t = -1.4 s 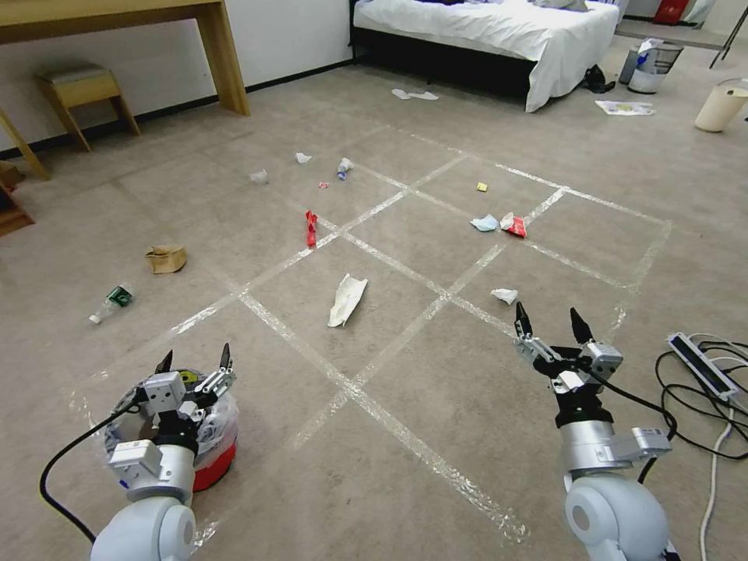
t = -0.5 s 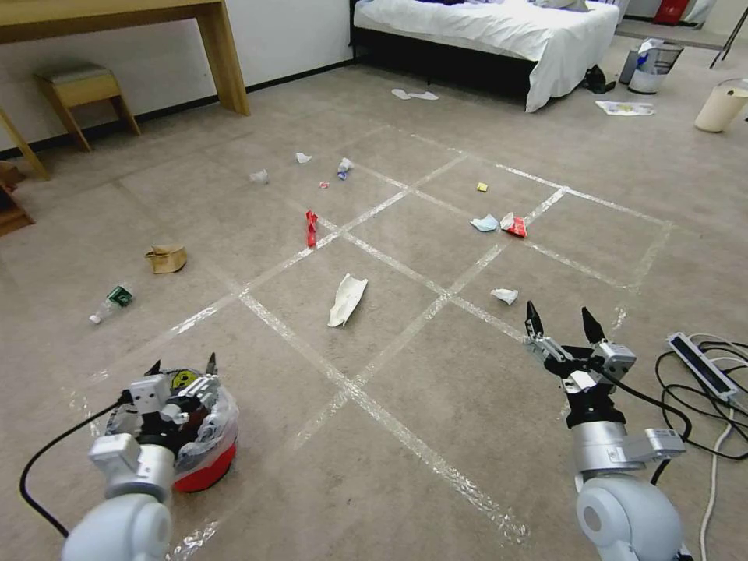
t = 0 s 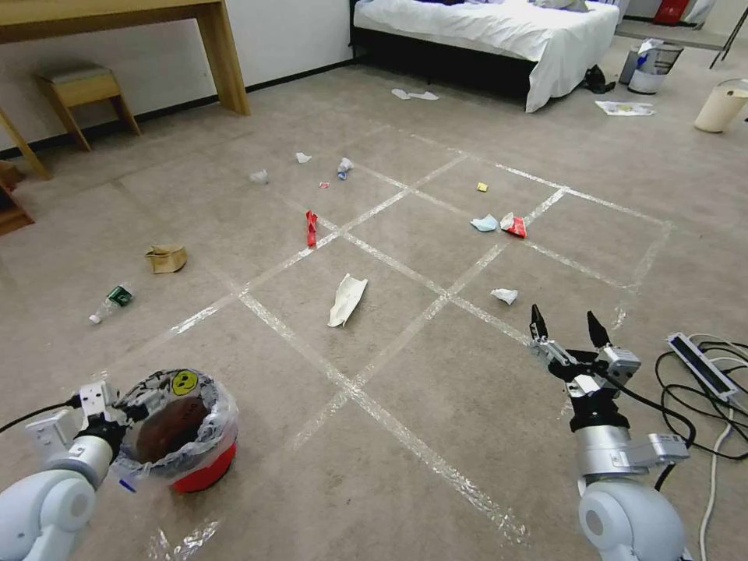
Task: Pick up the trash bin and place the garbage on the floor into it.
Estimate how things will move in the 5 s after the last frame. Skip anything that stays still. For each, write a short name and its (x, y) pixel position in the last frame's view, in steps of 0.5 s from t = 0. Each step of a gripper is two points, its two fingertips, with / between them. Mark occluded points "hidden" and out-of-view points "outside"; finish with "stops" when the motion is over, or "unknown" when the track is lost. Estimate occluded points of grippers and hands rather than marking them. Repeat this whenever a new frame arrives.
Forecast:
red trash bin with plastic liner: (174, 431) (174, 431) (174, 431) (174, 431) (174, 431) (173, 432) (171, 430) (175, 418) (185, 407) (204, 405) (216, 412)
robot's left gripper: (119, 395)/(170, 380) (89, 427)/(141, 412) (80, 437)/(129, 423) (74, 444)/(122, 428) (80, 439)/(128, 424) (109, 432)/(139, 422) (120, 432)/(127, 430) (125, 417)/(125, 416) (126, 407)/(126, 407) (148, 388)/(149, 388) (165, 410)/(165, 409)
robot's right gripper: (591, 316)/(537, 308) (597, 318)/(542, 309) (598, 322)/(543, 313) (594, 327)/(539, 318) (587, 327)/(533, 318) (588, 326)/(535, 316) (588, 326)/(535, 317) (589, 324)/(536, 315) (590, 320)/(536, 311) (604, 317)/(548, 308) (607, 308)/(550, 300)

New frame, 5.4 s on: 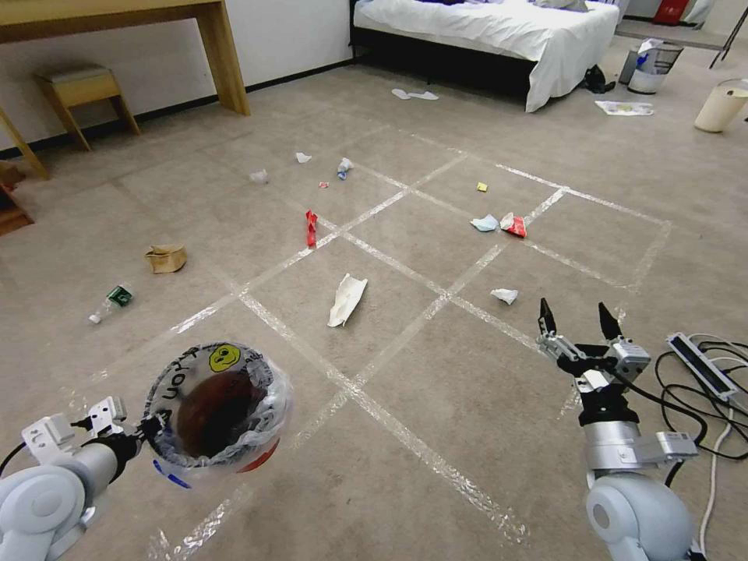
red trash bin with plastic liner: (219, 413) (208, 413) (202, 413) (202, 413) (204, 413) (205, 414) (206, 416) (203, 418) (198, 421) (194, 424) (194, 428)
long white paper towel: (347, 300) (347, 307) (346, 342) (346, 372) (344, 399) (345, 420) (345, 428) stops
crumpled white tissue: (505, 296) (508, 304) (523, 338) (535, 366) (545, 392) (554, 412) (557, 420) stops
robot's left gripper: (169, 413)/(170, 412) (159, 415)/(159, 414) (153, 416)/(153, 415) (153, 416)/(154, 416) (155, 416)/(156, 416) (156, 417)/(156, 417) (157, 417)/(157, 417) (158, 418)/(158, 418) (150, 419)/(150, 418) (146, 426)/(146, 425) (143, 434)/(144, 434)
robot's right gripper: (607, 306)/(549, 300) (598, 311)/(541, 307) (599, 311)/(541, 308) (597, 312)/(540, 308) (596, 311)/(539, 307) (594, 311)/(537, 307) (595, 309)/(538, 306) (591, 310)/(536, 305) (529, 326)/(486, 314) (425, 403)/(392, 382) (381, 440)/(350, 418)

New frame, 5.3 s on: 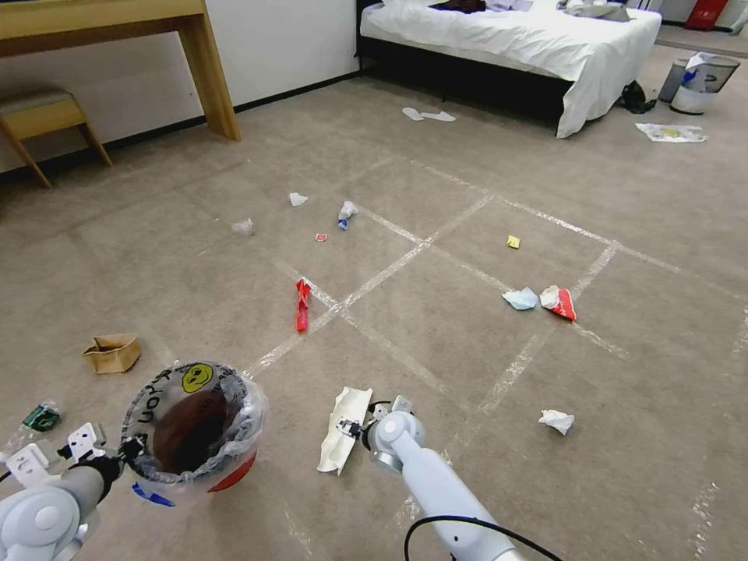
red trash bin with plastic liner: (194, 430) (187, 434) (185, 435) (184, 436) (185, 437) (187, 436) (192, 431) (206, 421) (225, 414) (239, 408) (250, 405)
long white paper towel: (345, 429) (345, 429) (345, 429) (344, 429) (342, 427) (329, 419) (333, 385) (388, 311) (415, 228) (350, 202) (245, 237)
robot's left gripper: (145, 437)/(145, 436) (137, 441)/(138, 441) (134, 442)/(134, 441) (135, 444)/(136, 444) (138, 444)/(139, 443) (137, 445)/(137, 444) (138, 441)/(138, 440) (155, 426)/(156, 426) (179, 414)/(180, 414) (184, 411)/(185, 411) (206, 404)/(206, 404)
robot's right gripper: (371, 445)/(340, 424) (375, 453)/(344, 434) (366, 459)/(335, 442) (353, 453)/(323, 439) (340, 455)/(325, 449) (324, 451)/(323, 451) (328, 431)/(328, 431) (387, 349)/(387, 349) (425, 279)/(425, 279) (371, 288)/(371, 288) (252, 329)/(252, 329)

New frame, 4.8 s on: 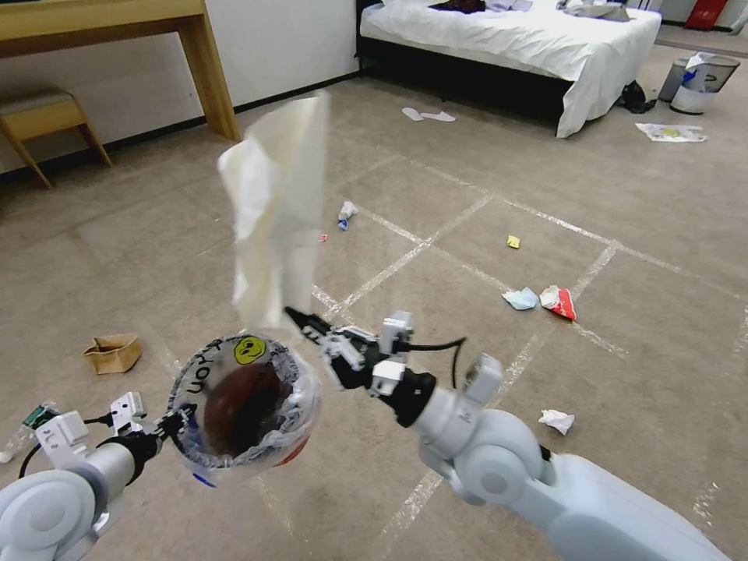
red trash bin with plastic liner: (245, 406) (257, 403) (261, 402) (261, 401) (261, 401) (262, 401) (263, 401) (264, 402) (261, 400) (261, 399) (253, 402)
long white paper towel: (277, 212) (198, 276) (208, 306) (213, 326) (216, 342) (220, 346) (224, 344) (229, 348) (257, 377) (258, 375) (249, 385)
robot's left gripper: (196, 407)/(197, 407) (212, 404)/(212, 404) (213, 402)/(213, 402) (211, 400)/(211, 400) (211, 397)/(211, 397) (212, 400)/(212, 400) (212, 400)/(213, 400) (211, 399)/(211, 398) (210, 398)/(210, 398) (211, 400)/(211, 399) (206, 404)/(206, 404)
robot's right gripper: (284, 313)/(284, 313) (235, 358)/(235, 358) (245, 378)/(245, 378) (251, 391)/(251, 391) (252, 404)/(252, 404) (257, 407)/(257, 407) (263, 403)/(263, 403) (268, 397)/(260, 404) (278, 391)/(259, 408) (288, 378)/(250, 412) (270, 331)/(229, 363)

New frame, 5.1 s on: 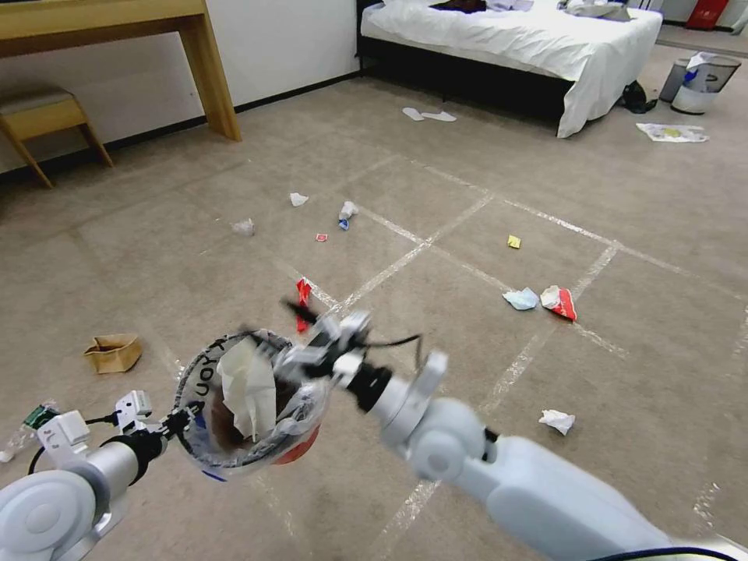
red trash bin with plastic liner: (251, 403) (236, 404) (227, 404) (221, 403) (220, 401) (221, 400) (221, 403) (220, 405) (220, 408) (220, 411) (215, 415)
long white paper towel: (248, 387) (234, 385) (227, 384) (221, 383) (227, 382) (229, 382) (231, 386) (230, 389) (230, 391) (231, 395) (226, 399)
crumpled white tissue: (557, 421) (557, 421) (557, 421) (557, 421) (557, 421) (557, 421) (561, 430) (568, 450) (570, 458) stops
robot's left gripper: (204, 405)/(205, 405) (186, 403)/(187, 402) (168, 405)/(168, 404) (170, 407)/(170, 407) (168, 405)/(168, 404) (168, 405)/(169, 405) (168, 409)/(168, 408) (168, 410)/(168, 410) (168, 413)/(168, 412) (169, 416)/(169, 416) (161, 423)/(161, 422)
robot's right gripper: (271, 320)/(230, 351) (486, 218)/(441, 231) (576, 266)/(517, 270) (620, 292)/(555, 290) (659, 302)/(587, 297) (692, 300)/(621, 291) (659, 301)/(594, 295) (648, 303)/(585, 296) (679, 360)/(622, 333) (636, 490)/(596, 448) (595, 477)/(562, 439)

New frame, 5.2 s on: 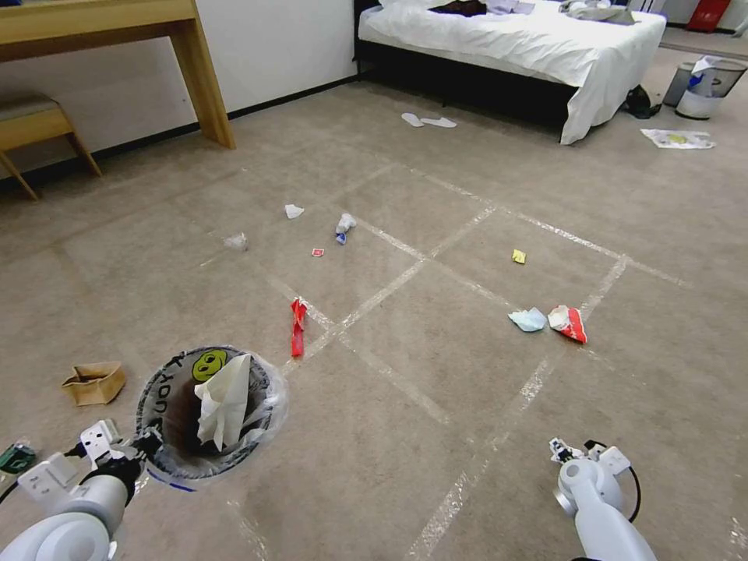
red trash bin with plastic liner: (213, 416) (211, 417) (210, 419) (209, 420) (216, 414) (234, 400) (240, 390) stops
long white paper towel: (223, 401) (222, 402) (221, 403) (221, 404) (228, 399) (246, 385) (254, 376) stops
crumpled white tissue: (570, 458) (570, 458) (570, 458) (568, 444) (534, 365) (386, 271) (297, 272) (247, 336) (227, 363) (232, 374) (247, 411)
robot's left gripper: (159, 421)/(160, 421) (158, 422)/(158, 421) (158, 423)/(159, 423) (156, 425)/(156, 425) (163, 420)/(164, 420) (183, 401)/(184, 401) (190, 390)/(191, 390) (187, 383)/(187, 383) (187, 385)/(187, 384) stops
robot's right gripper: (591, 482)/(559, 445) (581, 473)/(553, 440) (582, 471)/(564, 449) (572, 460)/(570, 458) (557, 352)/(556, 352) (403, 229)/(403, 229) (266, 319)/(266, 319) (233, 356)/(233, 356) (238, 360)/(232, 364) (253, 353)/(220, 371) (266, 346)/(217, 372)

